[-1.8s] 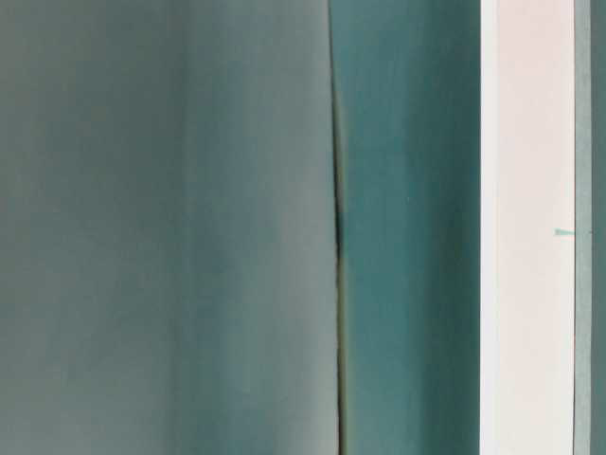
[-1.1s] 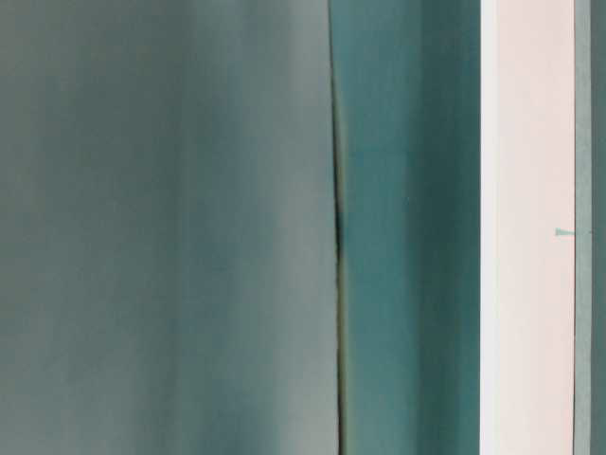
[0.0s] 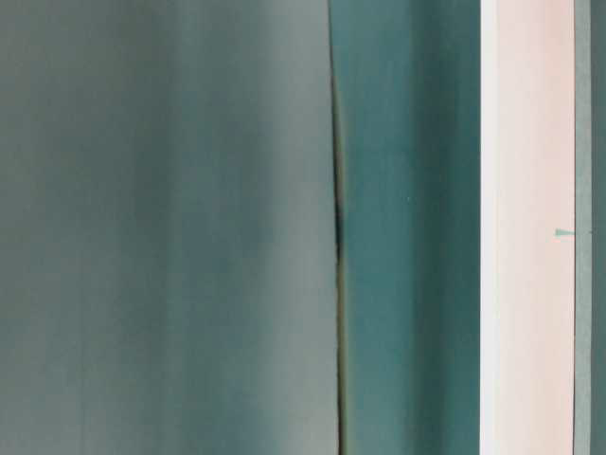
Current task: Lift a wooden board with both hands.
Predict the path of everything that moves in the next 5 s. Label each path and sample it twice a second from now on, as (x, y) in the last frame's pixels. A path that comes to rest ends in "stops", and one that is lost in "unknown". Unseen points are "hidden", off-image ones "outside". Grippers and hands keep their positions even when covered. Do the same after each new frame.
white wooden board: (527, 232) (527, 232) (527, 232) (527, 232) (527, 232) (527, 232) (526, 232) (521, 232) (418, 238) (298, 243) (210, 242)

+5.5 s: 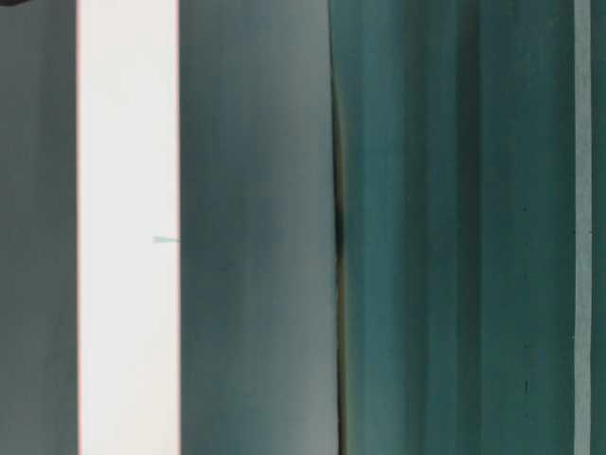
white wooden board: (129, 240) (49, 239) hidden hidden hidden hidden (239, 231) (338, 228) (419, 233) (477, 232) (508, 230)

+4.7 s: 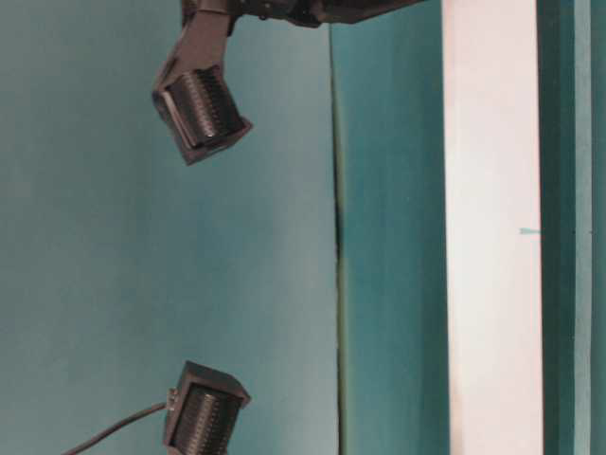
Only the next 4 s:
white wooden board: (494, 231) (517, 228) (524, 228) stops

